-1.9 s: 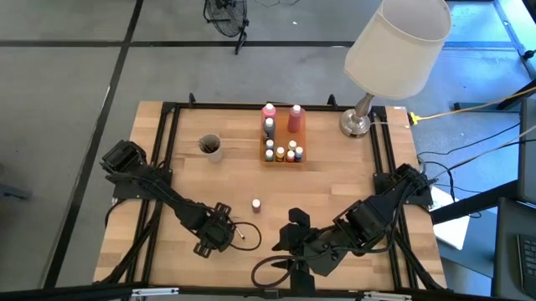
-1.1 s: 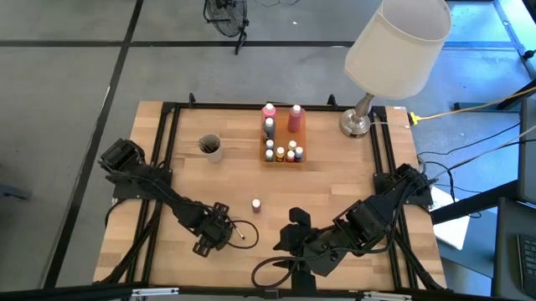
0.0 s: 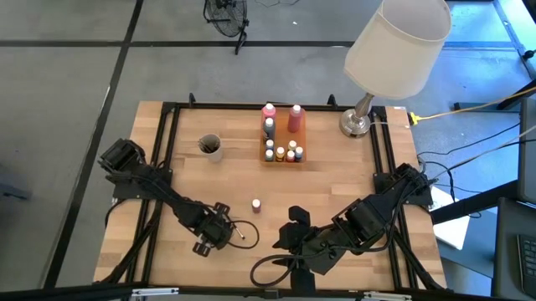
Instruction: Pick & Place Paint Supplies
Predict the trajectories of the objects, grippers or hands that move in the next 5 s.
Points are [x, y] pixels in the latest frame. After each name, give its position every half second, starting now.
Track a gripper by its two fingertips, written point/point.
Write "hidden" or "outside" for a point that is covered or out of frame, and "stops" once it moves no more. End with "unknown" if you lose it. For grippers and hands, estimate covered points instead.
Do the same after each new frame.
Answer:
thin dark paintbrush: hidden hidden hidden hidden hidden hidden [186, 204] [198, 156] [195, 144] [199, 138] [205, 140]
robot's left gripper: [221, 230]/[218, 236] [220, 233]/[220, 233] [219, 235]/[219, 235] [218, 235]/[218, 235] [216, 232]/[216, 232] [213, 226]/[213, 226] [225, 185]/[225, 185] [204, 144]/[204, 144] [193, 131]/[193, 131] [197, 127]/[197, 127] [201, 125]/[201, 125]
robot's right gripper: [273, 262]/[274, 247] [273, 262]/[274, 247] [273, 262]/[274, 248] [274, 263]/[274, 249] [274, 264]/[274, 249] [273, 266]/[273, 252] [272, 264]/[271, 250] [272, 259]/[271, 247] [267, 247]/[268, 235] [260, 236]/[260, 225] [257, 233]/[259, 222]

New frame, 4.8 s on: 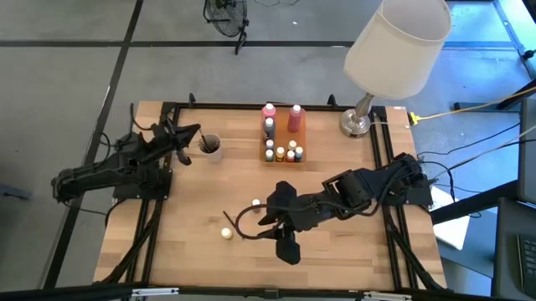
robot's left gripper: [200, 125]/[200, 125] [203, 126]/[203, 126] [206, 129]/[206, 129] [209, 133]/[209, 133] [206, 127]/[207, 129] [202, 121]/[206, 128] [198, 135]/[195, 146] [162, 148]/[155, 163] [147, 134]/[139, 150] [182, 145]/[168, 158] [198, 205]/[180, 212]
robot's right gripper: [258, 235]/[259, 224] [255, 231]/[256, 220] [253, 226]/[255, 216] [252, 224]/[254, 214] [252, 224]/[253, 214] [251, 224]/[253, 214] [253, 229]/[254, 218] [257, 244]/[257, 233] [261, 252]/[261, 240] [263, 254]/[262, 242] [268, 257]/[268, 245]

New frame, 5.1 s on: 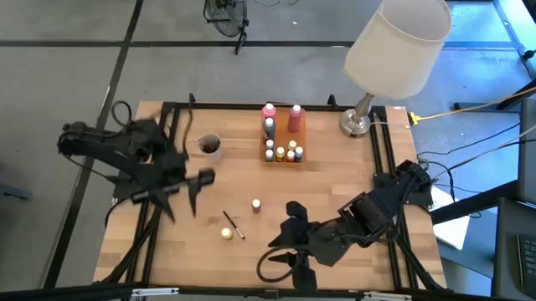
robot's left gripper: [194, 216]/[176, 221] [206, 244]/[199, 253] [222, 251]/[217, 263] [231, 251]/[228, 264] [239, 242]/[237, 260] [238, 241]/[235, 259] [237, 245]/[232, 266] [231, 249]/[227, 270] [221, 258]/[216, 280] [217, 241]/[221, 260] [221, 232]/[228, 249]
robot's right gripper: [269, 258]/[269, 246] [278, 279]/[276, 266] outside/[288, 297] outside outside/[285, 298] [274, 296]/[273, 282] [269, 293]/[269, 279] [272, 298]/[271, 284] outside/[276, 296] outside/[280, 299] outside/[281, 299]

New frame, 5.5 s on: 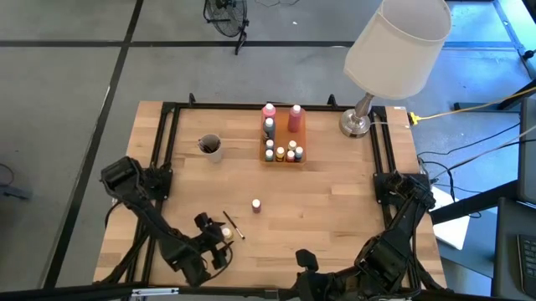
small yellow paint bottle with white cap: [227, 233] [227, 233] [227, 233] [227, 234] [226, 237] [228, 239] [231, 235] [239, 226] [244, 224] stops
robot's left gripper: [226, 225]/[233, 241] [227, 226]/[234, 241] [231, 227]/[236, 240] [232, 231]/[234, 239] [229, 237]/[231, 244] [236, 237]/[236, 245] [237, 231]/[236, 240] [245, 224]/[243, 234] [253, 220]/[251, 230] [255, 218]/[254, 228] [256, 217]/[254, 226]
robot's right gripper: outside/[281, 299] outside/[281, 299] outside/[281, 299] outside/[280, 297] outside/[280, 296] [278, 299]/[276, 285] [257, 283]/[254, 258] [239, 247]/[239, 223] [237, 229]/[240, 206] [235, 226]/[238, 204] [236, 223]/[238, 207]

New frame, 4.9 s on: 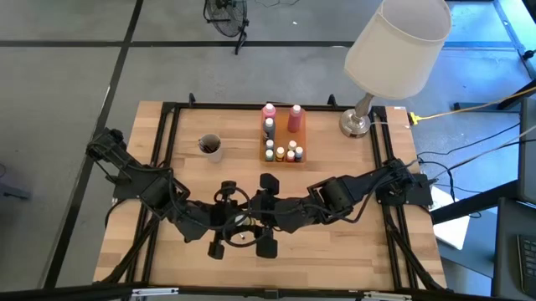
small yellow paint bottle with white cap: [245, 221] [244, 219] [243, 217] [243, 217] [243, 217] [243, 217] [243, 216] [243, 216] [243, 212] [239, 202] [234, 199]
robot's left gripper: [256, 217]/[254, 226] [256, 215]/[254, 226] [256, 212]/[254, 226] [253, 210]/[250, 226] [252, 211]/[250, 227] [253, 211]/[249, 229] [255, 207]/[252, 224] [256, 208]/[254, 219] [256, 207]/[255, 216] [249, 199]/[248, 208] [235, 204]/[233, 212]
robot's right gripper: [236, 223]/[238, 206] [236, 223]/[238, 207] [237, 224]/[239, 209] [239, 230]/[241, 215] [240, 233]/[242, 218] [240, 232]/[242, 218] [240, 231]/[242, 217] [240, 233]/[242, 217] [240, 237]/[242, 216] [263, 241]/[264, 219] [259, 218]/[264, 199]

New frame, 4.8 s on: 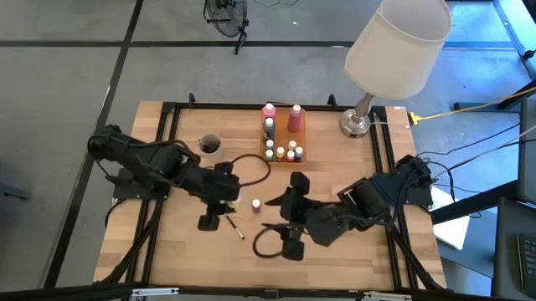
small yellow paint bottle with white cap: [234, 199] hidden hidden hidden hidden hidden hidden hidden hidden [256, 201] [292, 182]
robot's left gripper: [237, 205]/[235, 213] [239, 194]/[237, 202] [243, 193]/[240, 201] [243, 193]/[240, 201] [245, 188]/[242, 196] [245, 188]/[242, 196] [245, 188]/[242, 196] [247, 186]/[242, 198] [247, 185]/[241, 200] [235, 178]/[230, 195] [207, 166]/[203, 184]
robot's right gripper: [263, 225]/[267, 205] [256, 212]/[261, 194] [245, 210]/[250, 191] [242, 209]/[247, 188] [239, 205]/[244, 182] [236, 203]/[239, 184] [237, 198]/[239, 189] [239, 199]/[241, 190] [241, 202]/[242, 193] [255, 206]/[257, 198] [289, 184]/[293, 177]

